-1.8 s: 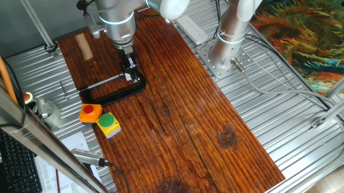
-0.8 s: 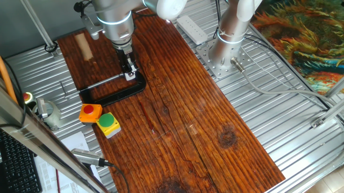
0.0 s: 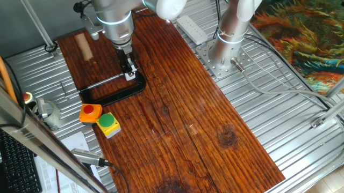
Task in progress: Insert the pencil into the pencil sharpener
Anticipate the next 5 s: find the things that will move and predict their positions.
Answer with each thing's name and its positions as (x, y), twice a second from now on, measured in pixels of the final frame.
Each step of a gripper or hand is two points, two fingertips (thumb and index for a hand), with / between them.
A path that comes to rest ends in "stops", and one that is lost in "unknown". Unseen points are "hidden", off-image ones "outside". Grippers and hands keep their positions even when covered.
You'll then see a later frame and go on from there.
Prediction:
gripper: (131, 75)/(131, 75) (131, 75)/(131, 75) (131, 75)/(131, 75) (131, 75)/(131, 75) (131, 75)/(131, 75) (132, 75)/(132, 75) (133, 76)/(133, 76) (135, 83)/(135, 83) (137, 91)/(137, 91) (138, 96)/(138, 96) (138, 99)/(138, 99)

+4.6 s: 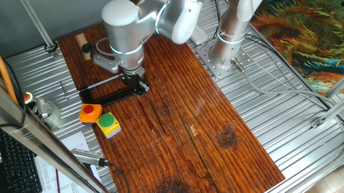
gripper: (138, 97)/(138, 97) (137, 100)/(137, 100) (138, 102)/(138, 102) (138, 102)/(138, 102) (138, 102)/(138, 102) (142, 105)/(142, 105) (153, 113)/(153, 113) (153, 114)/(153, 114) (149, 117)/(147, 118) stops

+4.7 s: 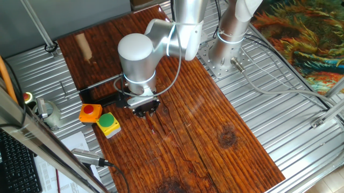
orange box with red button: (90, 114) (90, 114) (90, 114) (90, 114) (90, 114) (91, 115) (86, 146) (75, 189) hidden hidden hidden
human hand: outside outside outside outside outside (79, 161)/(84, 150) (89, 145)/(88, 136) (75, 190)/(78, 181) outside outside outside

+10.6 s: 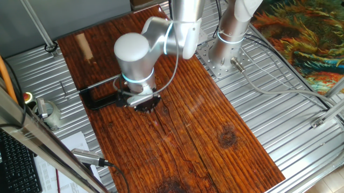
red pencil: (149, 109) (151, 104) (149, 96) (148, 95) (147, 94) (146, 93) (145, 92) (144, 92) stops
gripper: (150, 112)/(149, 112) (151, 105)/(150, 106) (149, 98)/(149, 99) (148, 98)/(147, 99) (148, 96)/(147, 96) (147, 94)/(146, 95) (146, 94)/(145, 95) (144, 94)/(143, 95) stops

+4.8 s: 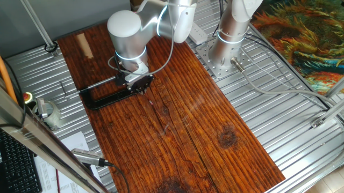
red pencil: (142, 91) (141, 90) (141, 89) (141, 88) (141, 88) (141, 87) stops
gripper: (143, 92)/(142, 93) (143, 91)/(142, 92) (142, 90)/(141, 90) (142, 89)/(141, 90) (142, 88)/(141, 89) (142, 88)/(141, 89) (142, 87)/(141, 88) stops

